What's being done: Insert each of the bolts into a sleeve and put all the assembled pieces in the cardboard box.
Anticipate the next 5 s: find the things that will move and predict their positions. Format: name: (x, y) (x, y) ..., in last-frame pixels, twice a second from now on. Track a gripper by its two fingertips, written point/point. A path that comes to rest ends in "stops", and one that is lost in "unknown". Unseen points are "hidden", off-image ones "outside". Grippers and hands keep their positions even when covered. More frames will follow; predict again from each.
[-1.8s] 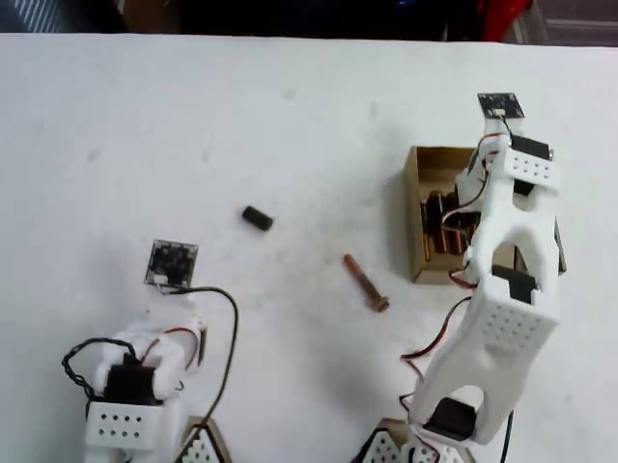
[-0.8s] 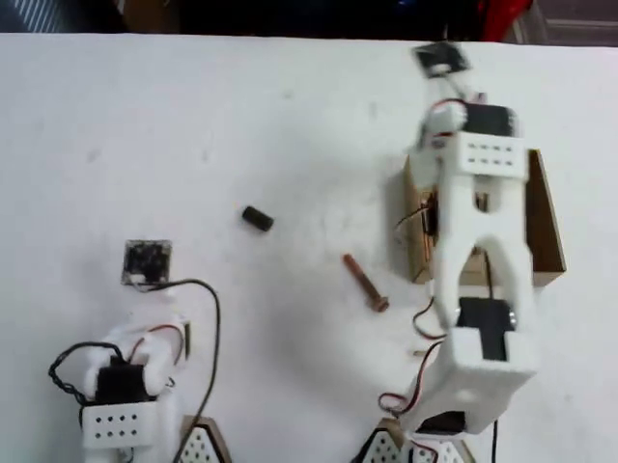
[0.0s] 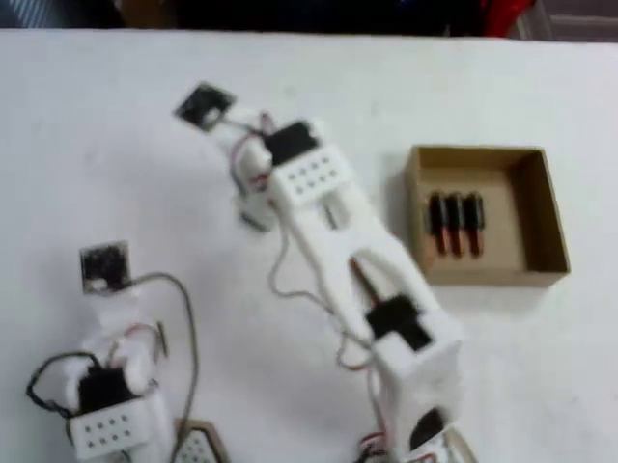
black sleeve: (257, 218) hidden hidden hidden hidden hidden hidden (386, 215) (385, 240) (400, 257) (428, 271)
left gripper: (124, 326)/(133, 324) (129, 326)/(139, 324) (130, 326)/(140, 324) (130, 326)/(140, 324) (130, 326)/(140, 324) (130, 326)/(140, 324) (130, 326)/(140, 324) (126, 315)/(135, 313) (119, 295)/(128, 296) (117, 273)/(127, 275) (118, 238)/(127, 242)
right gripper: (256, 204)/(277, 189) (241, 217)/(263, 201) (246, 221)/(264, 206) (251, 224)/(265, 211) (257, 218)/(267, 206) (277, 193)/(289, 183) (307, 191)/(320, 181) (360, 213)/(374, 204) (380, 248)/(395, 240) (393, 264)/(409, 257) (418, 275)/(436, 273)

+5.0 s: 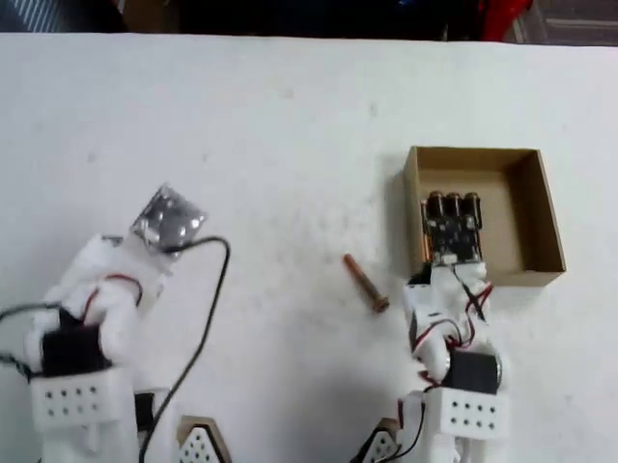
black sleeve: (428, 271) (463, 278) (464, 278) (486, 284) hidden hidden hidden hidden hidden hidden hidden
left gripper: (118, 238)/(127, 242) (183, 246)/(191, 256) (255, 253)/(261, 267) (307, 253)/(309, 276) (337, 254)/(336, 280) (354, 258)/(351, 284) (366, 268)/(358, 293) (375, 273)/(359, 294) (374, 273)/(357, 294) (373, 274)/(356, 294) (371, 279)/(360, 292)
right gripper: (418, 275)/(436, 273) (454, 277)/(471, 280) (455, 277)/(472, 280) (494, 297)/(510, 303) (529, 319)/(542, 329) (539, 322)/(552, 333) (528, 319)/(542, 330) stops

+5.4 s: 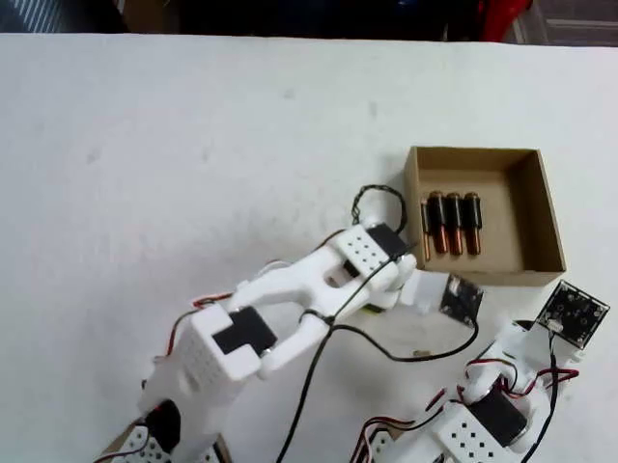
black sleeve: hidden hidden hidden hidden hidden (404, 259) (380, 267) (338, 270) (304, 253) (272, 231) (264, 223)
copper-coloured bolt: hidden hidden (307, 224) (282, 222) (240, 219) (199, 217) (189, 219) (189, 225) stops
left gripper: (370, 278)/(365, 290) (367, 275)/(368, 287) (322, 231)/(331, 240) (279, 211)/(291, 218) (236, 208)/(249, 213) (194, 204)/(207, 207) (184, 207)/(197, 210) (184, 213)/(198, 216) stops
right gripper: (529, 320)/(543, 331) (529, 320)/(543, 331) (526, 317)/(539, 327) (496, 305)/(511, 312) (450, 286)/(466, 287) (403, 267)/(421, 263) (371, 273)/(389, 265) (329, 278)/(347, 268) (296, 262)/(313, 251) (264, 240)/(282, 229) (255, 231)/(273, 219)

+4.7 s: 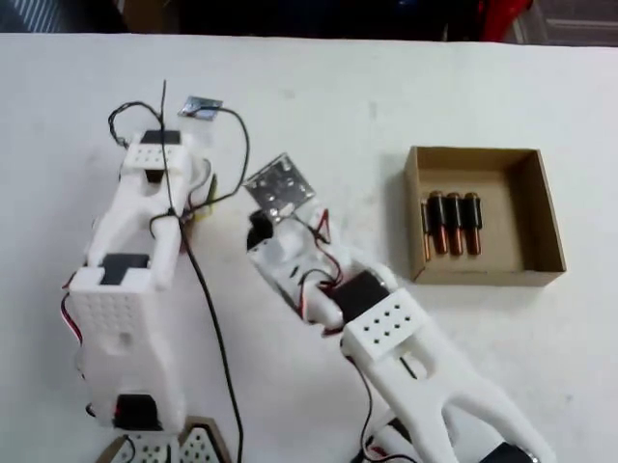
black sleeve: (260, 223) (266, 224) (273, 225) (274, 227) (271, 227) (281, 220) (275, 220) (271, 221) (271, 220) hidden hidden
copper-coloured bolt: (189, 226) (189, 226) (189, 226) (190, 226) (191, 227) (181, 220) (172, 202) (177, 151) (196, 156) (223, 170) (251, 181)
left gripper: (184, 214)/(198, 217) (184, 214)/(198, 217) (184, 214)/(198, 217) (185, 214)/(199, 217) (186, 215)/(200, 218) (176, 204)/(191, 208) (167, 177)/(184, 181) (169, 143)/(192, 143) (186, 154)/(213, 150) (212, 167)/(240, 165) (240, 179)/(268, 179)
right gripper: (252, 231)/(269, 220) (256, 231)/(276, 218) (261, 230)/(283, 216) (261, 231)/(283, 216) (258, 229)/(281, 215) (269, 221)/(291, 208) (261, 222)/(284, 209) (257, 223)/(280, 209) (258, 221)/(281, 208) (260, 224)/(283, 212) (263, 229)/(286, 217)

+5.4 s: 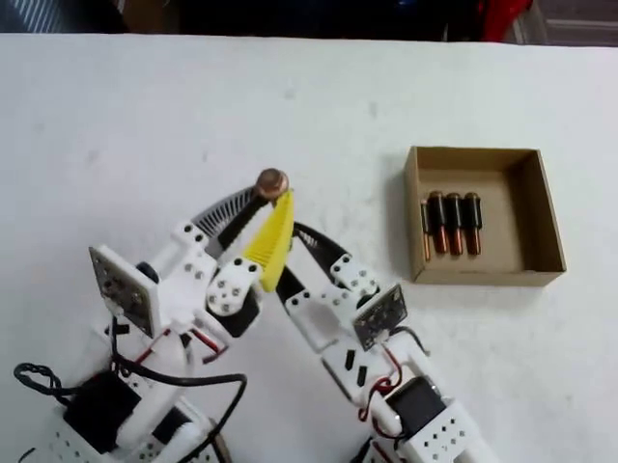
copper-coloured bolt: (273, 191) (277, 188) (280, 185) (282, 183) (283, 190) (281, 195) (279, 202) (281, 204) (282, 207) stops
left gripper: (262, 188)/(290, 190) (265, 184)/(291, 187) (269, 180)/(292, 183) (271, 177)/(293, 181) (273, 184)/(295, 188) (272, 189)/(294, 193) (270, 197)/(292, 201) (271, 199)/(293, 203) (272, 201)/(294, 205) stops

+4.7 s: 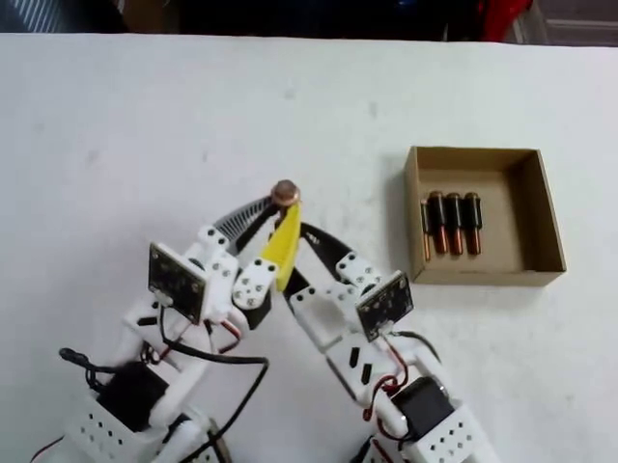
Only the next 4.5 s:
black sleeve: (284, 228) (286, 227) (289, 235) (288, 238) stops
copper-coloured bolt: (285, 205) (287, 211) (289, 232) (288, 240) stops
left gripper: (275, 198)/(297, 203) (278, 199)/(302, 206) (280, 196)/(314, 213) (243, 184)/(279, 197) (164, 188)/(186, 195) (85, 191)/(94, 194) (93, 212)/(100, 213) (123, 236)/(131, 238) (153, 260)/(162, 262) (167, 291)/(176, 293)

